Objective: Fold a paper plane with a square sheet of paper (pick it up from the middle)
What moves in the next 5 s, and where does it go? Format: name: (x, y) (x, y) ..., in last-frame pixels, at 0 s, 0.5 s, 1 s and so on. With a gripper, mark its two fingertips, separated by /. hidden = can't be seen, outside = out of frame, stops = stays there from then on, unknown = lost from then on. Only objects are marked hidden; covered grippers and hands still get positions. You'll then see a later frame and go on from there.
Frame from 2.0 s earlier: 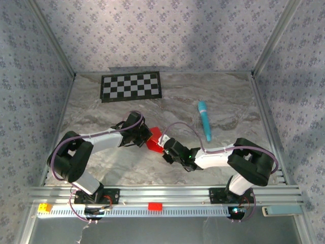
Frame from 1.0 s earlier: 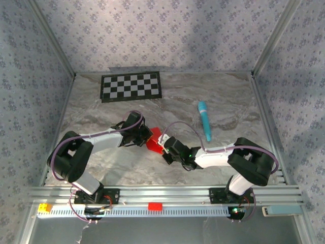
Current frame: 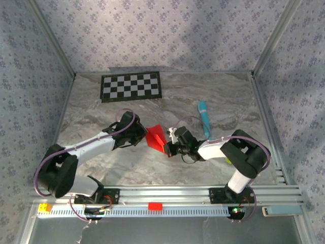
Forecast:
robot's left gripper: (146, 133)/(146, 133) (154, 135)/(154, 135) (155, 139)/(155, 139) (154, 140)/(154, 140) (153, 141)/(153, 141) (155, 136)/(155, 136) (161, 135)/(161, 135) stops

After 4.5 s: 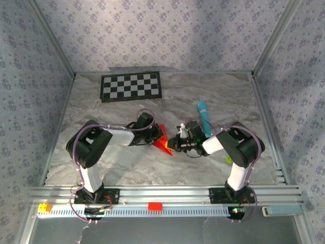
robot's right gripper: (166, 146)/(166, 146) (165, 146)/(166, 147) (166, 148)/(168, 148) (168, 148)/(169, 149) (169, 150)/(170, 150) (170, 152)/(171, 152) (171, 152)/(172, 153) (171, 154)/(173, 155) (172, 155)/(174, 155) (163, 146)/(163, 146) (166, 152)/(166, 152)

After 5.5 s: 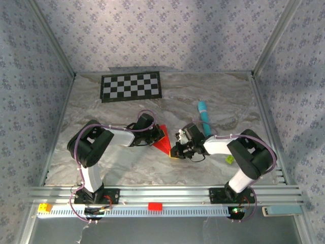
robot's left gripper: (164, 136)/(164, 136) (164, 136)/(164, 136) (164, 136)/(164, 136) (163, 136)/(163, 136) (162, 138)/(162, 138) (163, 138)/(163, 138) (162, 138)/(162, 138) (154, 130)/(154, 130) (147, 125)/(147, 125) (160, 131)/(160, 131) (159, 135)/(159, 135)
robot's right gripper: (170, 156)/(170, 156) (168, 149)/(168, 149) (164, 145)/(164, 145) (167, 147)/(167, 147) (167, 147)/(167, 147) (164, 142)/(164, 142) (165, 145)/(165, 145) (165, 145)/(165, 145) (166, 147)/(166, 147) (167, 147)/(167, 147) (164, 145)/(164, 145)

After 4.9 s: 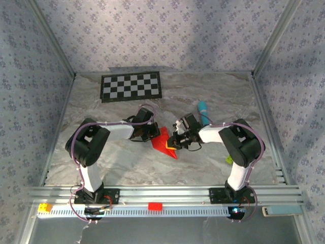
robot's right gripper: (166, 147)/(166, 147) (162, 145)/(162, 145) (167, 150)/(167, 150) (171, 155)/(171, 155) (176, 158)/(176, 158) (177, 155)/(181, 156) (177, 155)/(180, 157) (175, 156)/(178, 157) (175, 156)/(178, 158) (175, 157)/(178, 159) (172, 153)/(175, 155)

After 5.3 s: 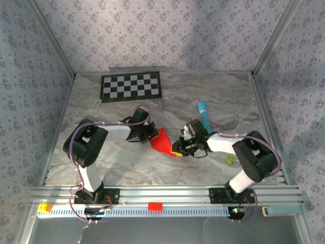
red folded paper: (161, 142) (165, 139) (175, 123) (170, 130) (164, 137) (164, 138) (164, 139) stops
robot's left gripper: (157, 135)/(157, 135) (155, 134)/(159, 131) (143, 124)/(150, 120) (123, 129)/(131, 122) (115, 132)/(123, 125) (129, 134)/(134, 129) (140, 133)/(144, 130) (156, 132)/(157, 132) (158, 137)/(158, 137) stops
robot's right gripper: (171, 151)/(173, 153) (175, 149)/(175, 149) (184, 135)/(184, 135) (188, 135)/(188, 135) (165, 153)/(170, 149) (172, 141)/(173, 141) (166, 148)/(166, 148) (162, 148)/(163, 148) (163, 146)/(164, 147) (173, 138)/(176, 141) (172, 140)/(175, 143)

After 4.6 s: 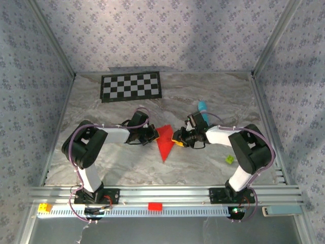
red folded paper: (165, 141) (165, 141) (165, 141) (165, 141) (165, 141) (165, 141) (168, 138) (170, 136) stops
robot's left gripper: (158, 137)/(158, 137) (158, 137)/(158, 137) (158, 137)/(158, 137) (158, 137)/(158, 137) (158, 137)/(158, 137) (158, 138)/(158, 138) (156, 136)/(160, 134) (164, 142)/(169, 143) (167, 145)/(172, 147) (164, 146)/(168, 149) (163, 146)/(166, 148)
robot's right gripper: (173, 139)/(176, 142) (172, 140)/(175, 142) (171, 136)/(173, 138) (169, 135)/(172, 137) (168, 136)/(170, 137) (169, 136)/(170, 136) (173, 136)/(173, 136) (176, 134)/(176, 134) stops

